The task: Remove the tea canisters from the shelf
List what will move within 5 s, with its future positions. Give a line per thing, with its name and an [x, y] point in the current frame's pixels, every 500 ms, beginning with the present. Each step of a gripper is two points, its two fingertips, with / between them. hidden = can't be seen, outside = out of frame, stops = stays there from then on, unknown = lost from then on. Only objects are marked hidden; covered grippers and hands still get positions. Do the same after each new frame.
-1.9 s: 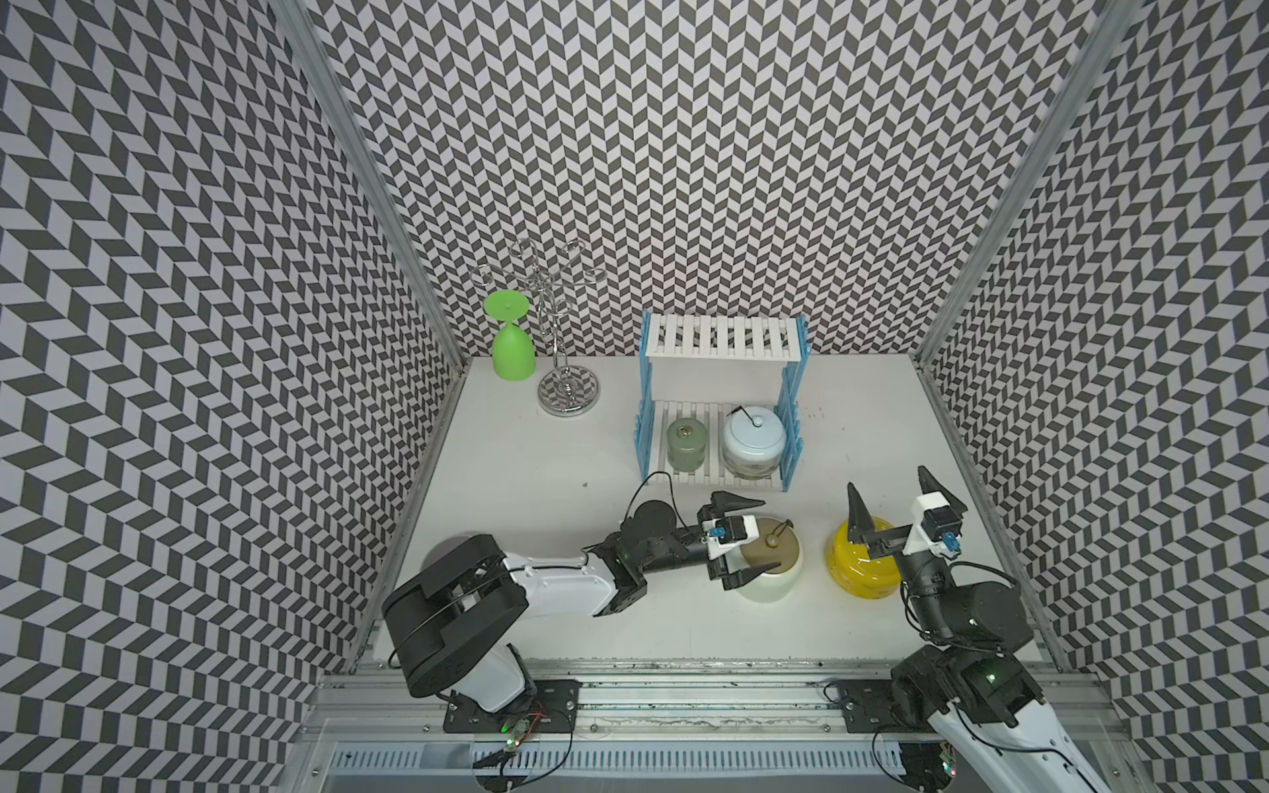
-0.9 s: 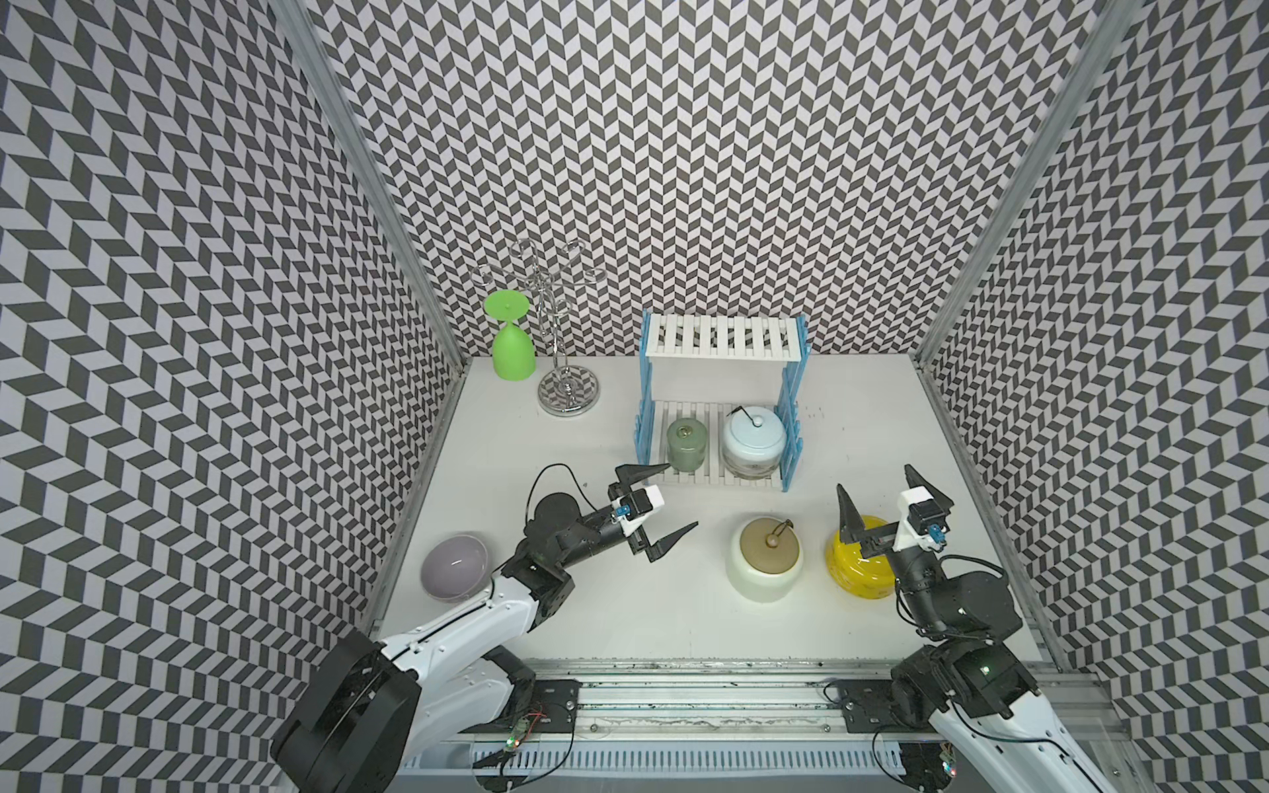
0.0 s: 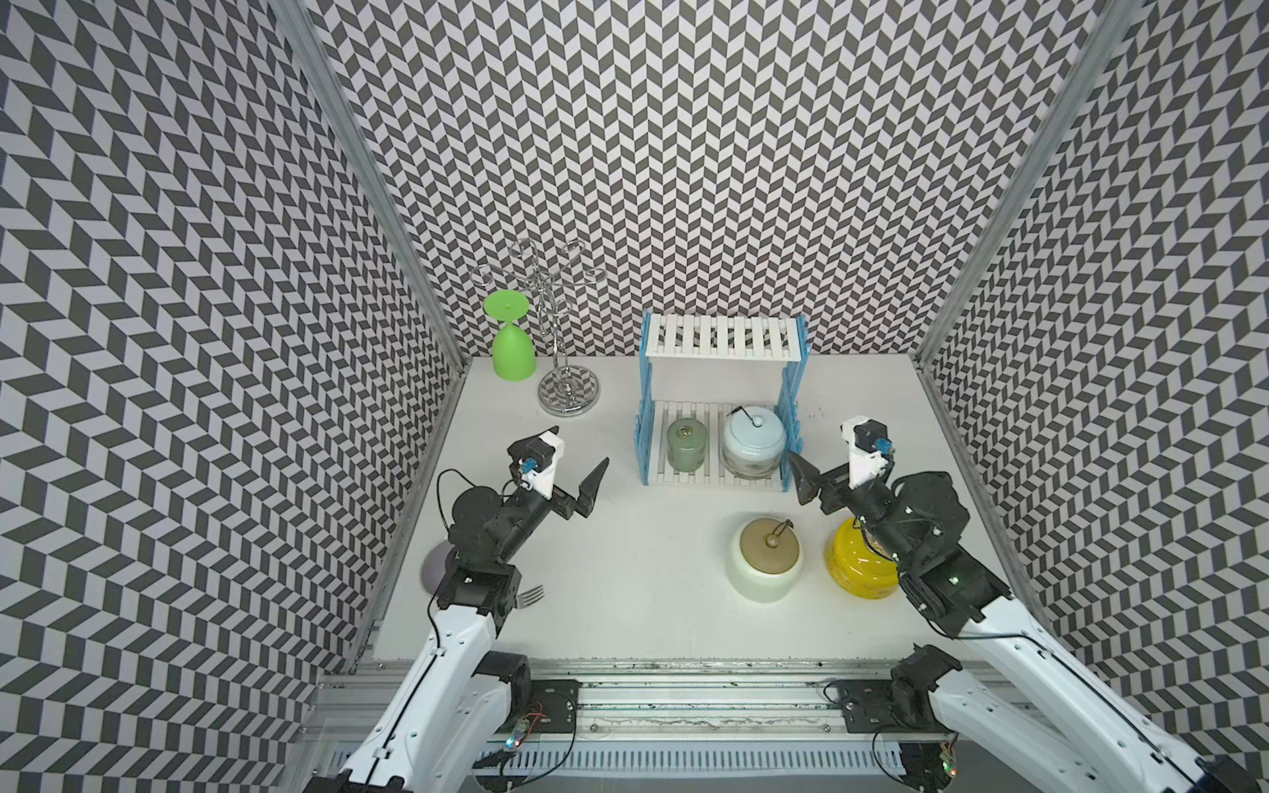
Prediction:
light blue tea canister: [754, 440] [754, 440] [754, 440] [754, 440] [754, 440] [754, 440] [754, 440] [752, 446] [753, 453] [742, 443] [722, 444]
robot's left gripper: [558, 429]/[606, 459] [528, 440]/[580, 454] [515, 441]/[569, 450] [490, 431]/[548, 433] [498, 429]/[556, 436] stops
robot's right gripper: [787, 450]/[838, 427] [741, 434]/[788, 415] [723, 415]/[770, 403] [727, 414]/[770, 409] [737, 411]/[772, 408] [747, 409]/[763, 408] [748, 410]/[755, 409] [747, 411]/[754, 410] [750, 417]/[757, 416] [742, 396]/[749, 395] [718, 398]/[725, 395]

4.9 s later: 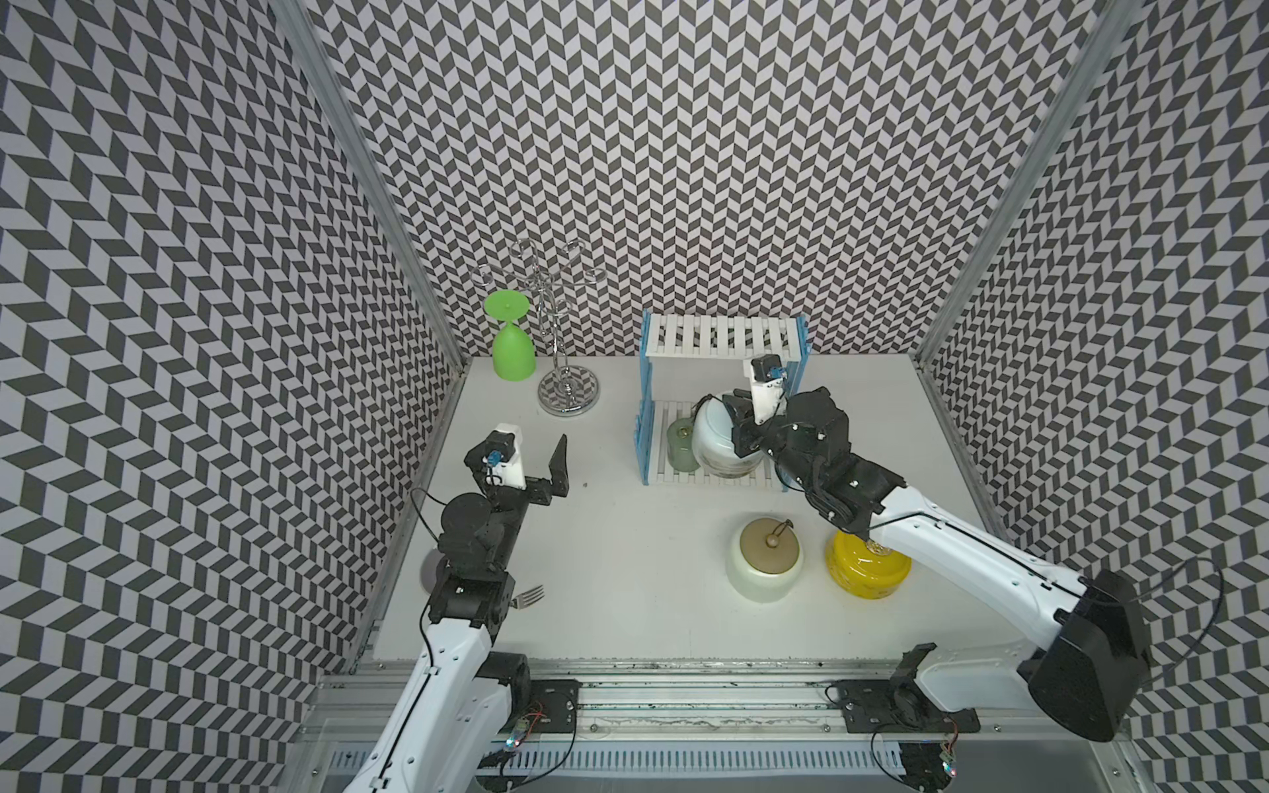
light blue tea canister: [728, 436] [699, 474] [677, 510] [671, 534] [665, 546] stops
robot's right gripper: [725, 394]/[732, 391] [686, 444]/[691, 438] [661, 481]/[666, 474] [648, 509]/[651, 501] [644, 527]/[646, 519] [643, 531]/[645, 523] [641, 534]/[642, 526] [640, 536]/[641, 528] [633, 544]/[637, 519] [633, 522]/[644, 486] [652, 499]/[680, 452]

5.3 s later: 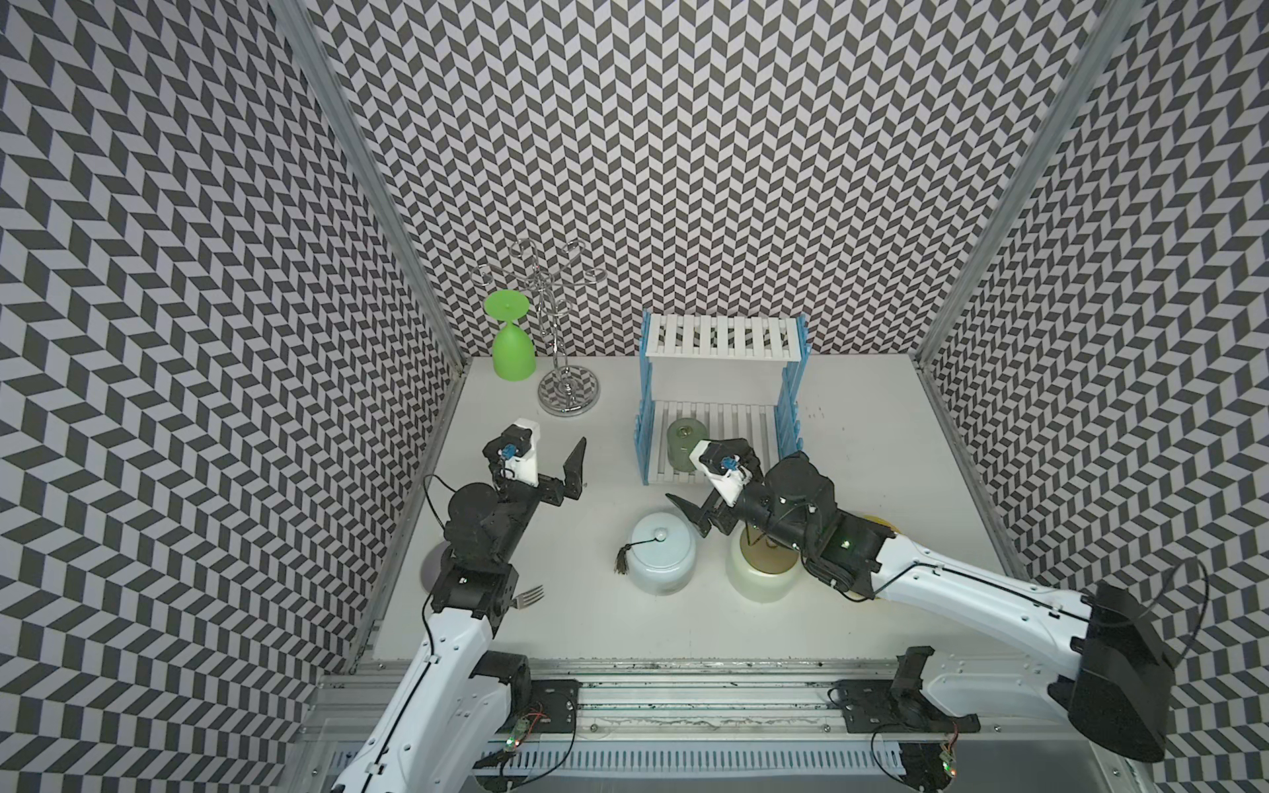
robot's left gripper: [530, 424]/[584, 440] [561, 406]/[611, 434] [622, 389]/[658, 432] [654, 380]/[677, 428] [679, 394]/[689, 442] [690, 407]/[692, 452] [688, 408]/[689, 452] [691, 415]/[690, 456] [690, 435]/[688, 471] [691, 438]/[689, 473] [698, 424]/[695, 462]
robot's right gripper: [668, 491]/[702, 443] [724, 454]/[769, 416] [767, 462]/[818, 430] [795, 460]/[854, 436] [811, 461]/[873, 441] stops

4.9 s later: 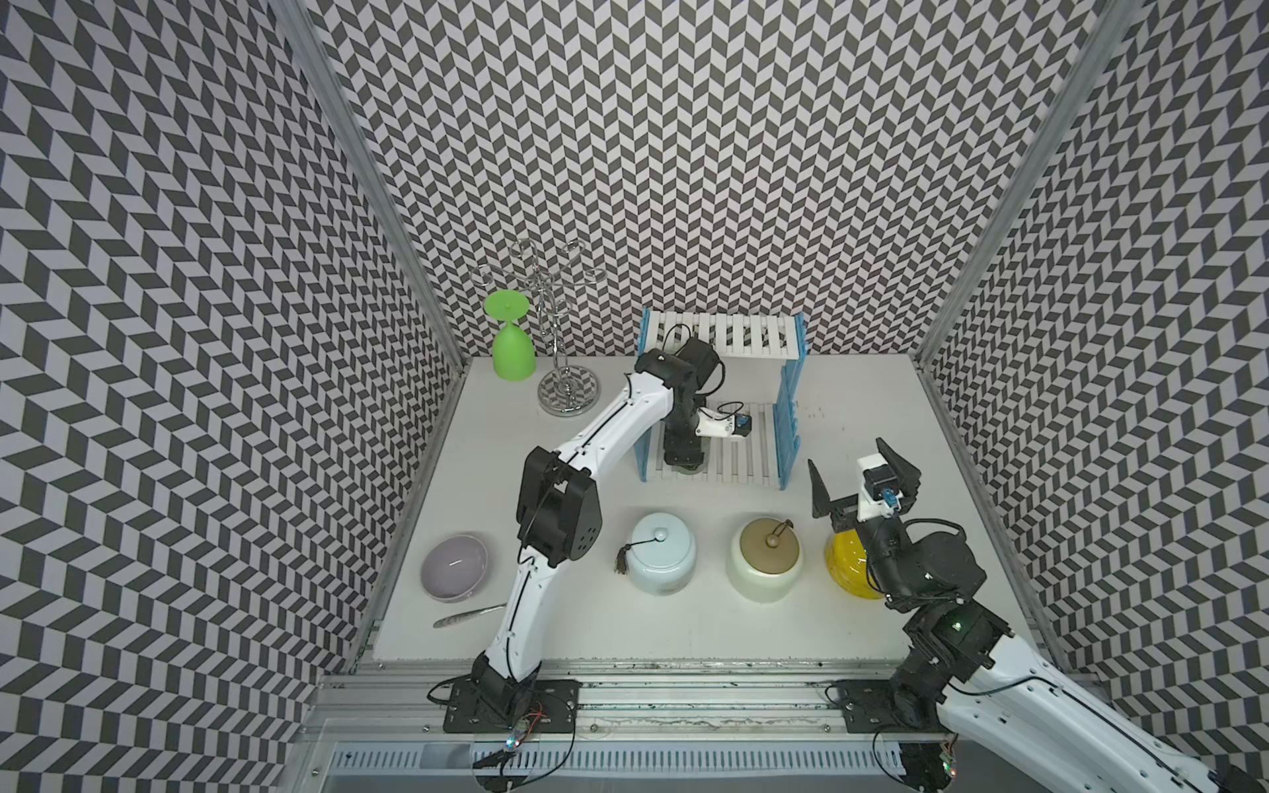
small green tea canister: [686, 446] [686, 436] [642, 468] [610, 500] [578, 533] [568, 547] stops
robot's left gripper: [697, 430]/[694, 467] [689, 414]/[688, 458] [644, 442]/[644, 490] [597, 482]/[600, 530] [574, 515]/[578, 562] [566, 528]/[573, 572] [569, 533]/[576, 577] [569, 531]/[576, 580] [583, 486]/[594, 539] [594, 439]/[619, 485] [567, 419]/[611, 441]
robot's right gripper: [812, 459]/[875, 440] [812, 459]/[875, 440] [811, 461]/[874, 442] [812, 461]/[875, 443] [812, 461]/[874, 443] [811, 461]/[873, 443] [811, 461]/[873, 443] [812, 461]/[874, 442] [812, 461]/[875, 442] [826, 454]/[891, 440] [852, 437]/[916, 439]

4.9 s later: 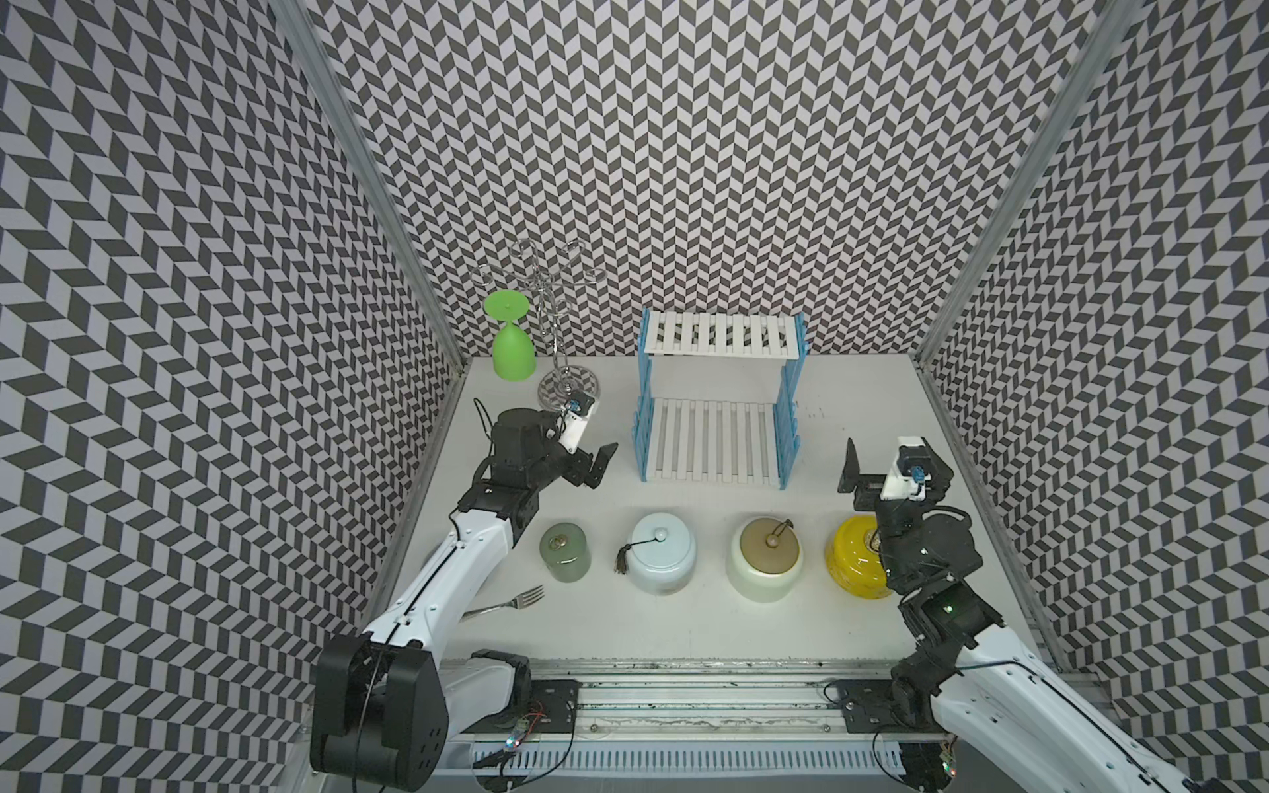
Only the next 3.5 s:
robot's left gripper: [572, 418]/[614, 445] [548, 430]/[593, 441] [542, 442]/[588, 450] [534, 445]/[581, 453] [519, 456]/[567, 458] stops

